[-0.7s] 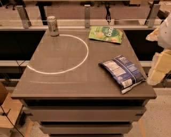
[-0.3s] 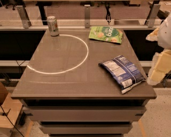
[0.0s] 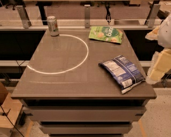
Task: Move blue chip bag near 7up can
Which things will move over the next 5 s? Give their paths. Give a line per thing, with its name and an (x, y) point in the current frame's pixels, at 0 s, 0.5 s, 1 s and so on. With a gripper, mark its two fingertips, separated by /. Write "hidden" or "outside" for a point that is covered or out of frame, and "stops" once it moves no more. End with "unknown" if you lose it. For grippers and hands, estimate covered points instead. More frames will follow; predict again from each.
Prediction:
blue chip bag: (122, 73) (122, 73) (122, 73) (122, 73) (122, 73) (122, 73) (122, 73) (123, 69) (124, 58) (122, 48) (118, 46)
robot gripper with yellow fingers: (149, 81)/(146, 37) (142, 81)/(140, 41) (136, 80)/(136, 44) (131, 80)/(132, 47) (125, 79)/(128, 50) (122, 81)/(125, 55) (120, 78)/(124, 59) (120, 71)/(124, 59) (121, 57)/(125, 51) (120, 47)/(123, 41) (116, 46)/(119, 39)

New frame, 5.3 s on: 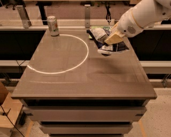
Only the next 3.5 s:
blue chip bag: (107, 42) (93, 35) (82, 32) (76, 32) (72, 33) (69, 34) (66, 35) (67, 34)
robot gripper with yellow fingers: (105, 42)/(108, 36) (92, 35)/(96, 30) (82, 32)/(85, 27) (75, 33)/(79, 28) (71, 34)/(74, 29) (67, 34)/(70, 29) (63, 34)/(67, 30) (59, 40)/(68, 26)

